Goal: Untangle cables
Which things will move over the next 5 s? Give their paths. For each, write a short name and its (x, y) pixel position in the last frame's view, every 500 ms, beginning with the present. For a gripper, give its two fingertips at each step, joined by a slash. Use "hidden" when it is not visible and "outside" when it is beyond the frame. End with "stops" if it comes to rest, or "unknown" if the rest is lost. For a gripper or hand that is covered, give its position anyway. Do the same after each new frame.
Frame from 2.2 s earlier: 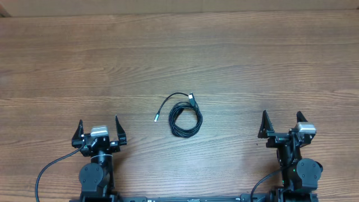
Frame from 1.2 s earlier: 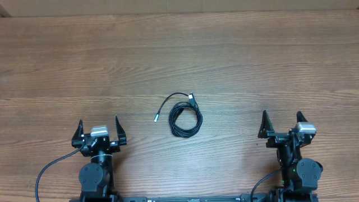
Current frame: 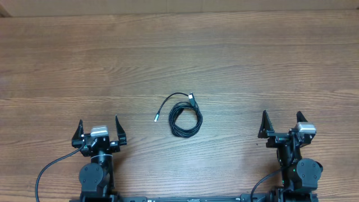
robot's left gripper: (83, 120)/(115, 117) (83, 120)/(115, 117) (83, 120)/(115, 117) (83, 120)/(115, 117) (83, 120)/(115, 117) (83, 120)/(115, 117) (78, 115)/(113, 112) (74, 102)/(114, 105) (128, 107)/(156, 131) (138, 127)/(161, 147) (129, 118)/(154, 126)
robot's right gripper: (266, 112)/(297, 112) (266, 112)/(297, 112) (266, 112)/(297, 112) (266, 112)/(297, 112) (266, 112)/(297, 112) (266, 111)/(297, 111) (269, 111)/(303, 106) (278, 117)/(316, 111) (257, 158)/(286, 143) (250, 166)/(275, 141) (254, 157)/(280, 134)

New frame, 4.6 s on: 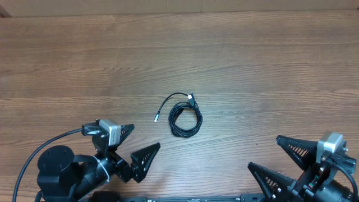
tangled black cable bundle: (185, 116) (185, 116) (185, 116) (185, 116) (185, 116) (185, 116) (185, 118) (188, 122) (190, 122) (191, 113) (190, 111)
robot's left gripper: (134, 126)/(158, 144) (130, 117)/(154, 122) (151, 115)/(173, 117) (154, 121)/(175, 121) (159, 125)/(180, 124) (161, 127)/(183, 129) (158, 121)/(179, 123) (174, 130)/(174, 130) (176, 124)/(176, 124) (181, 105)/(181, 105) (180, 101)/(181, 101)
robot's right gripper: (251, 163)/(276, 138) (256, 155)/(282, 134) (260, 149)/(288, 137) (260, 153)/(286, 143) (261, 152)/(290, 145) (261, 153)/(290, 146) (258, 155)/(285, 146) (257, 156)/(284, 146) (259, 154)/(288, 145) (256, 152)/(283, 150) (244, 156)/(266, 157)

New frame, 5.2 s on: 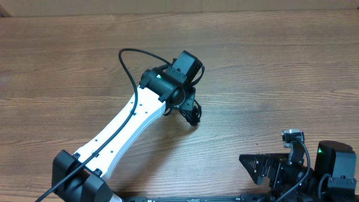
tangled black cable bundle: (189, 111) (178, 115) (189, 115) (197, 118) (204, 119) (210, 117) (223, 123) (225, 126) (200, 146) (194, 142) (193, 141)
robot's left gripper: (181, 99)/(181, 99) (179, 91)/(179, 91) (190, 86)/(191, 86) (198, 93)/(198, 93) (205, 95)/(205, 96) (215, 97)/(215, 97) (237, 99)/(237, 99) (237, 99)/(237, 99) (225, 99)/(227, 99) (197, 112)/(198, 113) (180, 118)/(180, 118)
robot's right gripper: (241, 158)/(264, 156) (240, 153)/(262, 144) (235, 159)/(253, 147) (229, 157)/(236, 140) (228, 159)/(235, 138) (228, 161)/(233, 140) (229, 156)/(234, 136) (230, 140)/(231, 139) (226, 150)/(228, 138) (221, 144)/(236, 132) (224, 141)/(243, 136)

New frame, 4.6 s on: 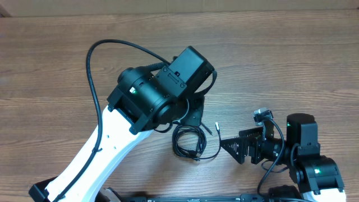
tangled black cable bundle: (192, 141) (193, 141) (193, 141) (194, 140) (196, 134) (196, 134) (196, 134) (196, 133) (195, 133) (191, 127) (187, 121)
robot's left gripper: (190, 113)/(190, 113) (181, 121)/(181, 121) (182, 137)/(182, 137) (179, 158)/(180, 158) (177, 147)/(179, 146) (181, 133)/(187, 131) (178, 133)/(186, 130) (176, 140)/(183, 138) (180, 138)/(180, 138) (177, 122)/(177, 122) (176, 114)/(176, 114)
robot's right gripper: (221, 143)/(238, 134) (225, 139)/(244, 134) (232, 127)/(255, 126) (237, 118)/(261, 116) (235, 121)/(258, 118) (233, 121)/(256, 119) (232, 119)/(255, 115) (232, 121)/(255, 118) (231, 122)/(254, 117) (230, 130)/(252, 126) (225, 139)/(243, 128)

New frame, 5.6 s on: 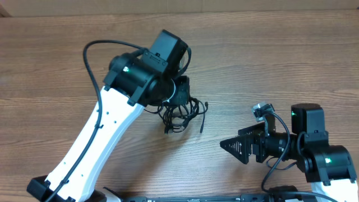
tangled black cable bundle: (181, 114) (183, 114) (181, 116) (180, 115) (179, 111) (179, 105) (175, 106) (176, 107) (184, 102) (192, 95) (210, 89)
robot's left gripper: (181, 96)/(181, 96) (182, 89)/(182, 89) (180, 92)/(180, 92) (183, 96)/(184, 96) (187, 95)/(187, 95) (191, 96)/(191, 96) (195, 94)/(195, 94) (198, 90)/(198, 90) (190, 90)/(191, 90) (168, 94)/(168, 94) (159, 97)/(167, 98)
robot's right gripper: (222, 145)/(237, 133) (215, 148)/(224, 135) (193, 149)/(199, 125) (183, 136)/(195, 120) (185, 123)/(195, 112) (189, 105)/(202, 99) (191, 95)/(204, 95) (175, 111)/(178, 111) (181, 111)/(181, 111) (199, 104)/(199, 104) (220, 91)/(220, 91)

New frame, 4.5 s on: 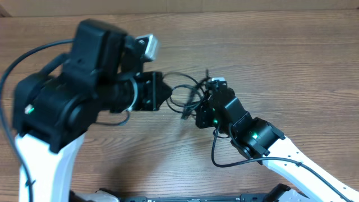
tangled black cable bundle: (191, 95) (209, 89) (213, 93) (199, 109) (199, 120) (202, 122) (206, 115) (212, 103) (204, 104) (201, 104) (226, 97)
robot's left gripper: (170, 93)/(170, 93) (160, 97)/(167, 98) (156, 97)/(170, 98) (149, 93)/(164, 95) (144, 98)/(160, 100) (150, 95)/(169, 97) (176, 104)/(190, 108) (182, 106)/(195, 111) (189, 107)/(189, 107) stops
robot's right gripper: (197, 105)/(197, 105) (219, 91)/(219, 91) (216, 99)/(216, 99) (204, 112)/(204, 112) (210, 124)/(210, 124) (212, 131)/(212, 131) (216, 116)/(216, 116) (218, 100)/(218, 100) (199, 105)/(199, 105) (207, 109)/(207, 109) (254, 106)/(254, 106)

